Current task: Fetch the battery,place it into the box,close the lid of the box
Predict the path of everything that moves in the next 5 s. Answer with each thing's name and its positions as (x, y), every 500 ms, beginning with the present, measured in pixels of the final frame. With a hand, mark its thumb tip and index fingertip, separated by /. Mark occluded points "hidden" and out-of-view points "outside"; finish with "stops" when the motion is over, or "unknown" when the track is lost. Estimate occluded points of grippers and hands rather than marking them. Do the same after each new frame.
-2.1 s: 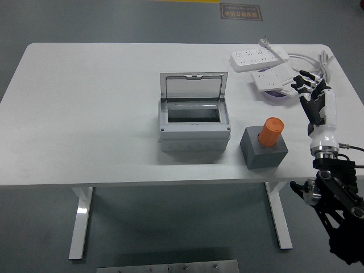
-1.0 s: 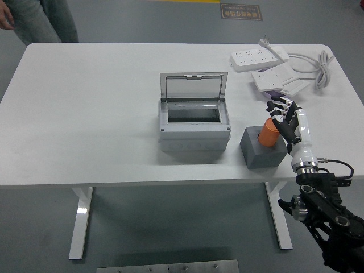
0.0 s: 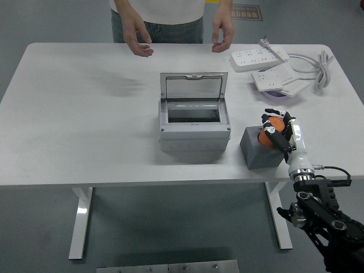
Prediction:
five-fingered robot hand: (264, 122)/(266, 110) (263, 122)/(264, 111) (259, 120)/(262, 110) (257, 115)/(261, 108) (264, 112)/(259, 109) (261, 113)/(258, 108) (250, 120)/(258, 109) (258, 127)/(259, 109) (261, 126)/(262, 111) (262, 126)/(262, 114) (261, 121)/(261, 113)
human hand on the left: (150, 42)/(153, 51) (166, 82)/(156, 93) (166, 95)/(158, 109) (167, 95)/(158, 110) (167, 96)/(158, 109) (167, 96)/(158, 109) (168, 96)/(159, 109) (168, 96)/(159, 109) (171, 96)/(162, 109) stops
human hand on the right: (215, 43)/(213, 50) (214, 86)/(226, 100) (215, 94)/(225, 104) (215, 94)/(226, 104) (214, 94)/(226, 104) (214, 94)/(226, 104) (215, 94)/(226, 104) stops

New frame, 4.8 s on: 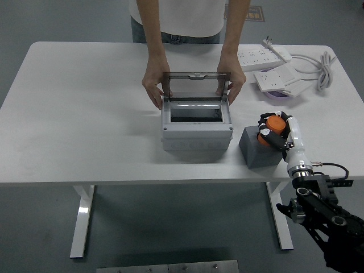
orange cylindrical battery: (271, 131) (274, 126) (276, 119) (274, 109) (263, 100) (249, 98) (234, 100) (211, 101) (200, 102) (197, 105) (196, 106)
five-fingered robot hand: (260, 125)/(261, 116) (261, 117)/(261, 107) (262, 109)/(262, 100) (258, 101)/(257, 90) (246, 99)/(243, 87) (235, 101)/(232, 85) (224, 108)/(220, 86) (199, 108)/(196, 88) (189, 109)/(186, 88) (186, 112)/(183, 92) (184, 113)/(182, 93)

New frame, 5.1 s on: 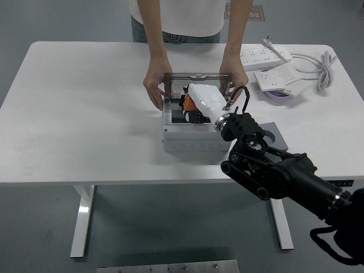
orange cylindrical battery: (196, 106) (195, 113) (195, 116) (195, 124) (199, 126) stops
five-fingered robot hand: (184, 113)/(183, 93) (173, 113)/(178, 96) (173, 115)/(177, 98) (174, 113)/(181, 99) (177, 110)/(185, 100) (185, 103)/(194, 101) (190, 99)/(199, 100) (192, 67)/(201, 71) (197, 59)/(204, 62) (183, 69)/(198, 57) (169, 75)/(188, 63)

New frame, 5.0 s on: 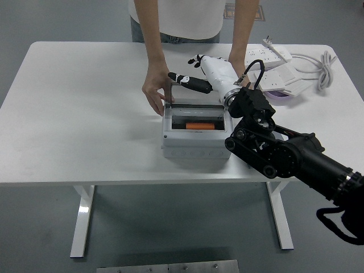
orange cylindrical battery: (200, 126) (200, 126) (200, 126) (200, 126) (200, 126) (200, 126) (199, 115) (199, 109) stops
light grey plastic box: (198, 131) (198, 131) (198, 131) (198, 131) (198, 131) (198, 131) (196, 119) (197, 113) stops
transparent hinged box lid: (199, 92) (199, 92) (198, 93) (198, 98) (198, 104) (198, 115) (197, 106) (196, 101) stops
five-fingered robot hand: (169, 75)/(188, 63) (170, 84)/(189, 70) (174, 92)/(193, 78) (172, 94)/(192, 87) (173, 104)/(195, 97) (172, 112)/(196, 105) (182, 107)/(206, 101) (215, 86)/(225, 96) (272, 44)/(258, 59) (310, 32)/(289, 41) (309, 38)/(293, 42)
human hand on the left: (173, 102)/(163, 115) (173, 102)/(163, 115) (173, 102)/(163, 115) (172, 102)/(163, 115) (172, 102)/(163, 115) (172, 102)/(163, 115) (172, 90)/(163, 103) (111, 19)/(108, 24) outside outside outside
human hand on the right: (222, 100)/(234, 111) (222, 100)/(234, 111) (223, 100)/(234, 110) (224, 100)/(234, 110) (224, 100)/(234, 110) (225, 99)/(235, 107) (225, 89)/(233, 97) (167, 27)/(172, 37) outside outside outside

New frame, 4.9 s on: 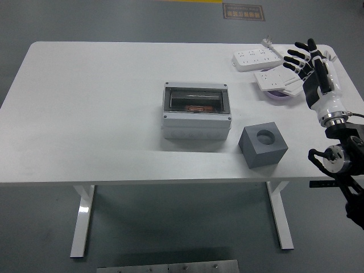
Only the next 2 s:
five-fingered robot hand: (310, 40)/(295, 44) (304, 33)/(287, 37) (284, 46)/(287, 40) (329, 11)/(326, 5) (311, 29)/(300, 26)

